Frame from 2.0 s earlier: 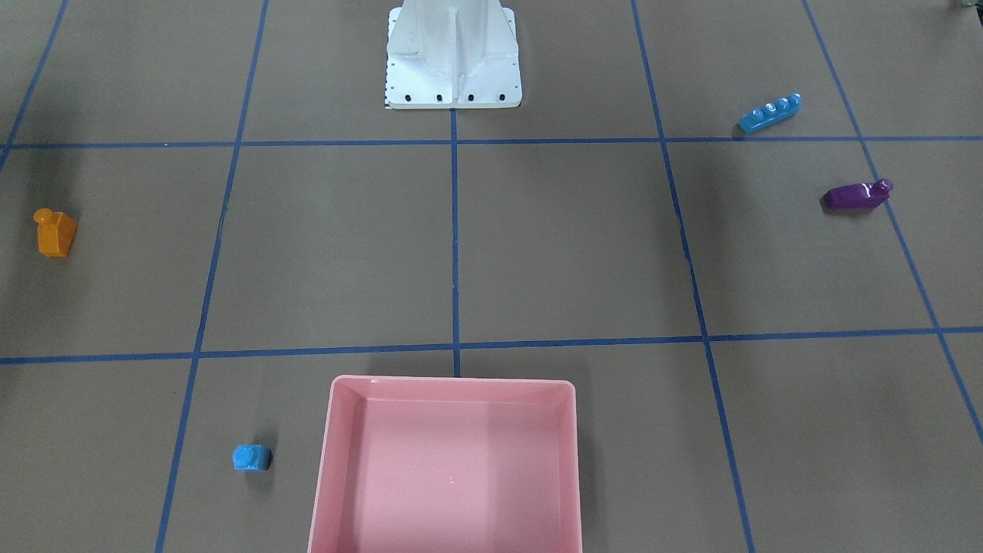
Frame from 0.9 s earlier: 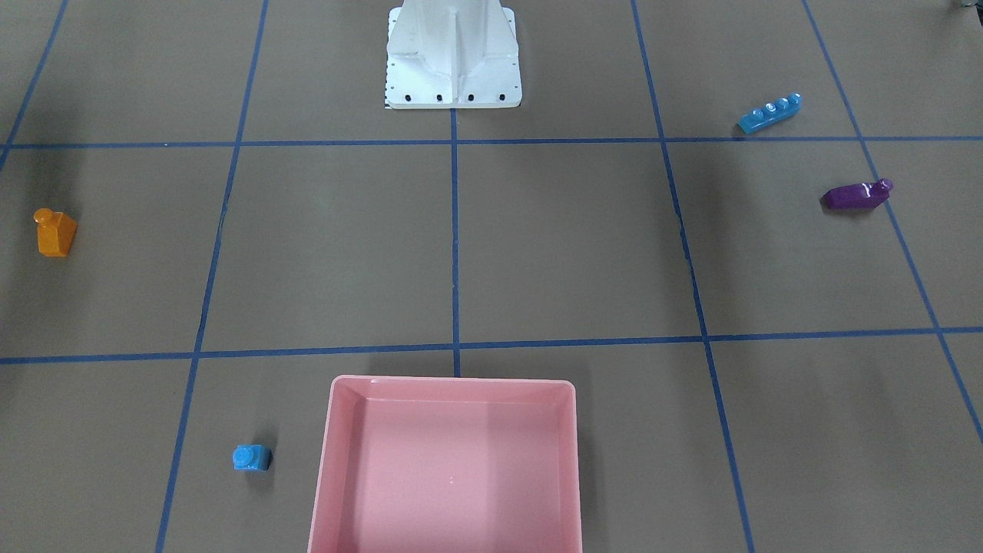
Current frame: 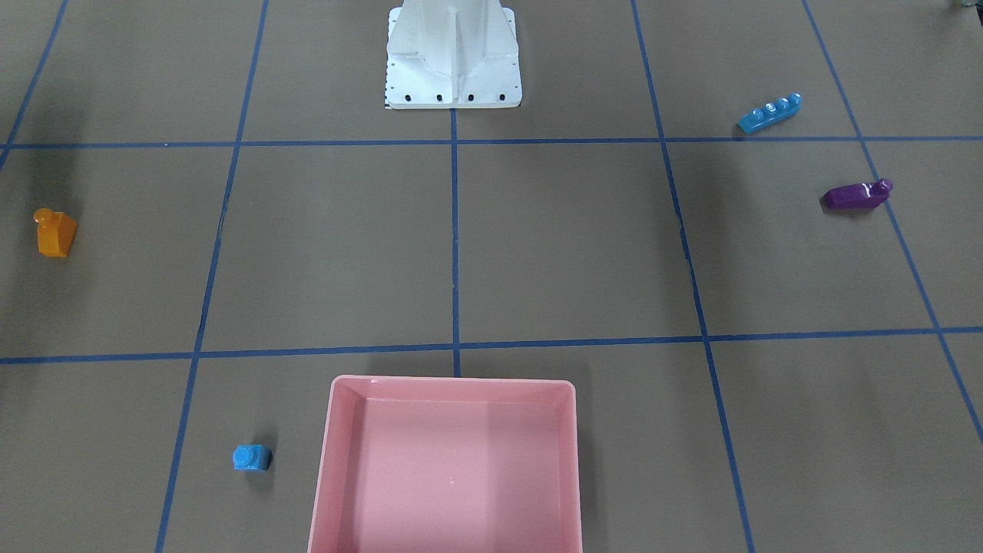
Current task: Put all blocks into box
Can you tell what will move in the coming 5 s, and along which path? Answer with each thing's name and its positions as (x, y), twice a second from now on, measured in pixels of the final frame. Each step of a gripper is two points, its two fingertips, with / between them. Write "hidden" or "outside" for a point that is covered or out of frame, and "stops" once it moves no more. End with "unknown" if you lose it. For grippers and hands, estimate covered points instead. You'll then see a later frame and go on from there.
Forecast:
long blue block: (769, 114) (769, 114) (769, 114) (769, 114) (769, 114) (769, 114) (767, 115) (762, 118) (743, 150) (701, 219) (648, 304)
robot's left gripper: outside/(980, 226) (912, 226)/(861, 201) (811, 182)/(765, 152) (769, 141)/(734, 110) (779, 125)/(747, 94) (780, 125)/(751, 97) (775, 123)/(755, 104) (765, 120)/(754, 110) (751, 155)/(738, 145) (715, 203)/(698, 193) (652, 311)/(629, 302)

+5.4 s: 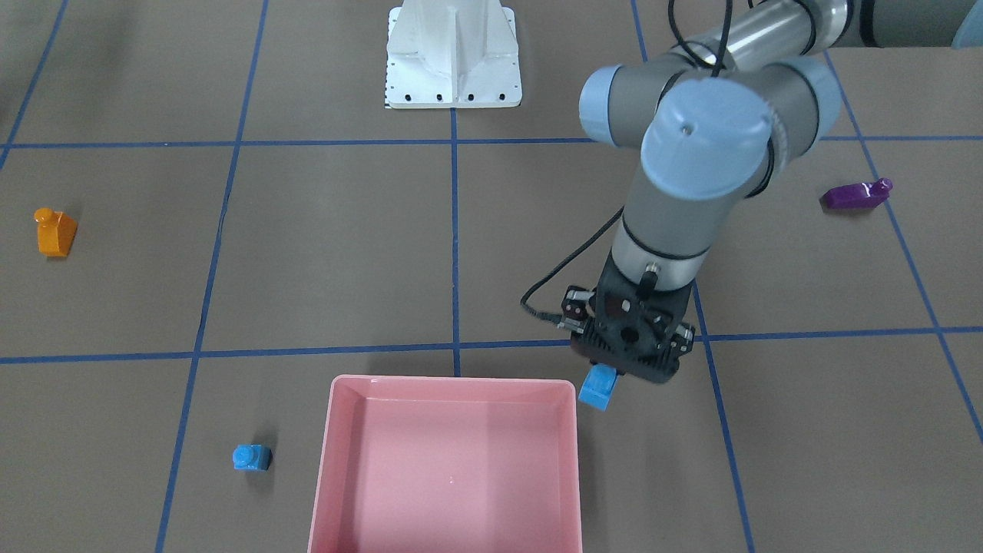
long blue block: (605, 373) (576, 406) (546, 439) (518, 472) stops
purple block: (857, 195) (857, 195) (857, 195) (857, 195) hidden hidden (857, 195) (856, 196) (852, 198) (822, 221) (743, 286)
green block: hidden hidden hidden hidden hidden (389, 450) (438, 459) (447, 462) stops
robot's left gripper: (591, 418)/(568, 410) (542, 456)/(518, 450) (550, 463)/(492, 447) (616, 442)/(548, 414) (759, 374)/(702, 337) (856, 285)/(809, 249) (908, 196)/(868, 162) (882, 204)/(852, 168) (862, 214)/(840, 186) (833, 222)/(821, 208) (751, 283)/(732, 271)
robot's right gripper: outside outside outside outside (233, 439)/(209, 434) (396, 442)/(373, 435) (439, 432)/(383, 416) (387, 421)/(324, 407) (321, 413)/(261, 401) (270, 399)/(213, 389) (126, 341)/(72, 337)

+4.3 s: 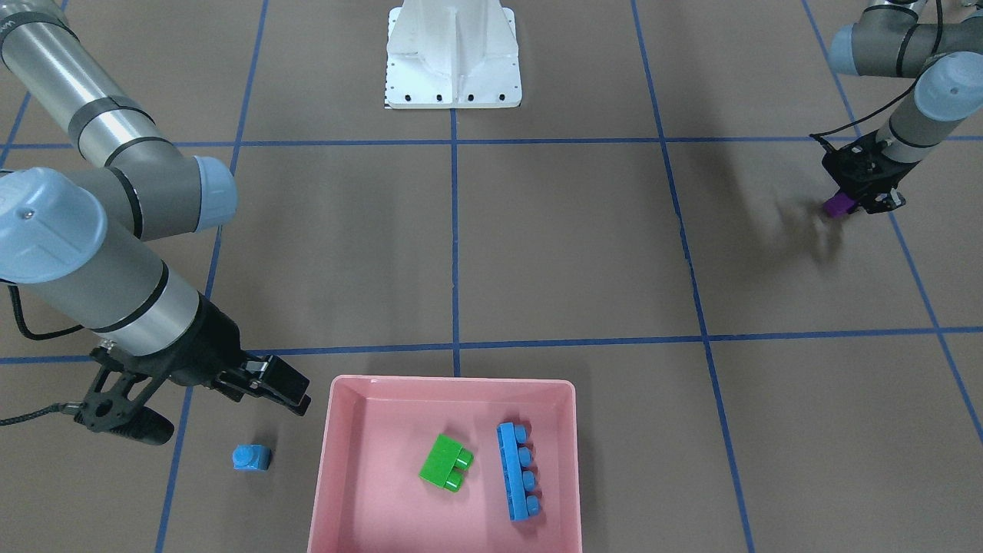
purple block: (849, 200) (770, 264) (690, 328) (626, 383) (596, 417) (552, 449) (506, 476) (478, 496) (487, 504) stops
orange block: hidden hidden hidden (55, 232) (55, 232) (62, 234) (80, 251) (143, 336) (264, 430) (376, 479) (386, 494)
robot's left gripper: (848, 212)/(837, 199) (781, 262)/(764, 248) (693, 329)/(669, 319) (626, 385)/(600, 378) (591, 422)/(563, 417) (559, 458)/(531, 455) (523, 471)/(487, 467) (564, 451)/(489, 441) (726, 432)/(647, 412) (931, 385)/(852, 359) outside/(906, 336)
robot's right gripper: (303, 407)/(244, 395) (168, 364)/(112, 359) (81, 300)/(28, 299) (58, 255)/(6, 255) (82, 242)/(32, 242) (80, 233)/(44, 233) (93, 241)/(75, 242) (168, 342)/(145, 340) (292, 473)/(265, 468) (393, 481)/(364, 475) (374, 495)/(306, 482)

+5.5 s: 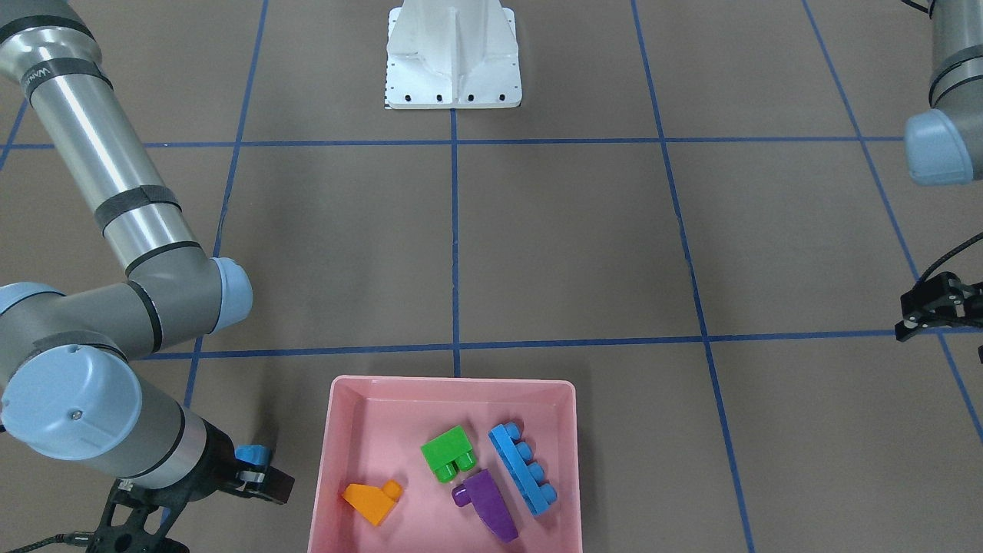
small blue block: (252, 458) (252, 458) (252, 458) (282, 463) (336, 471) (390, 480) (414, 488) (418, 494) (422, 500) stops
robot's left gripper: (978, 358)/(901, 336) (978, 359)/(900, 337) (977, 358)/(900, 335) outside/(916, 304) outside/(965, 235) outside/(962, 175) outside/(970, 163) outside/(981, 170) outside outside outside
robot's right gripper: (285, 495)/(221, 483) (276, 466)/(218, 458) (275, 453)/(234, 449) (243, 472)/(219, 469) (336, 479)/(310, 471) (425, 468)/(394, 458) (302, 435)/(234, 420) (28, 318)/outside outside outside outside

